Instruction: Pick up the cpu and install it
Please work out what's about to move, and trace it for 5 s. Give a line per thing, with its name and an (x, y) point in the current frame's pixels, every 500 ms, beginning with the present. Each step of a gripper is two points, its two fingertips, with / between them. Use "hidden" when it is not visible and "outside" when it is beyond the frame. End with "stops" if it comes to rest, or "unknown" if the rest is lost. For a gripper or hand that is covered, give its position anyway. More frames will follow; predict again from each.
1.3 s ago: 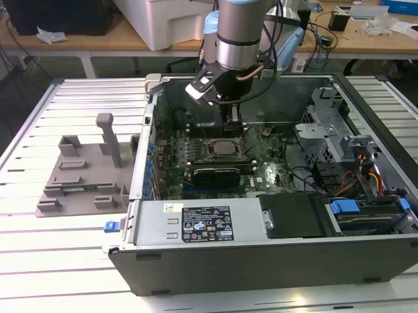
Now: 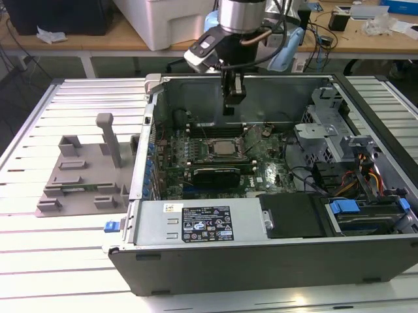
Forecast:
gripper: (228, 113)/(227, 113) (228, 108)/(228, 108) (228, 108)/(228, 108) (233, 108)/(233, 108) (248, 109)/(248, 109) (262, 113)/(262, 113) (269, 119)/(269, 119) (267, 126)/(267, 126) (266, 130)/(266, 130) (263, 132)/(263, 132) (257, 133)/(257, 132)

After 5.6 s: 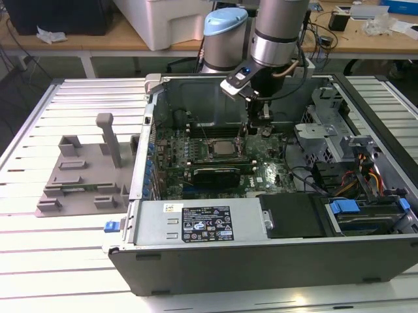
metal CPU socket load plate: (241, 138) (240, 138) (234, 141) (225, 147) stops
gripper: (250, 133)/(250, 133) (247, 133)/(247, 133) (244, 133)/(244, 133) (241, 134)/(241, 134) (230, 138)/(230, 138) (216, 143)/(216, 142) (210, 146)/(210, 145) (215, 145)/(215, 145) (211, 147)/(211, 147) (217, 147)/(217, 146) (224, 144)/(224, 143)

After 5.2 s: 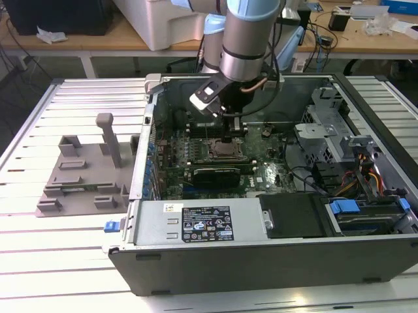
gripper: (225, 143)/(225, 143) (226, 132)/(226, 132) (227, 127)/(227, 127) stops

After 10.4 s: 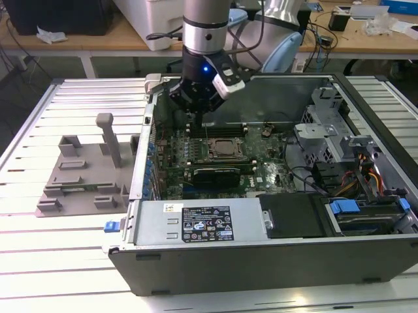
thin metal socket lever: (206, 132) (206, 132) (212, 132) (220, 133) (220, 133) (220, 133) (220, 133) (221, 135) (221, 137) stops
gripper: (199, 126)/(199, 126) (197, 119)/(197, 119) (204, 119)/(204, 119) (211, 121)/(210, 121) (212, 125)/(211, 125) (215, 129)/(215, 129) (217, 130)/(217, 130) (221, 131)/(221, 131) (226, 133)/(226, 133) (227, 136)/(227, 136) (228, 136)/(228, 136)

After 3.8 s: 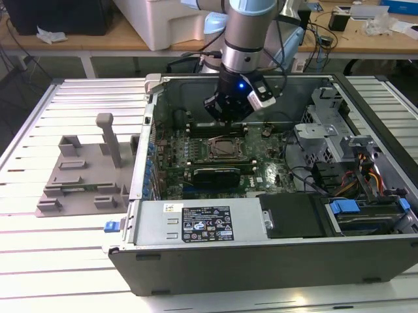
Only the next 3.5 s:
gripper: (225, 132)/(225, 132) (227, 135)/(227, 135) (228, 137)/(228, 137) (228, 134)/(228, 134) (229, 139)/(229, 139) (231, 144)/(230, 144) (232, 136)/(231, 136) (233, 125)/(233, 125)

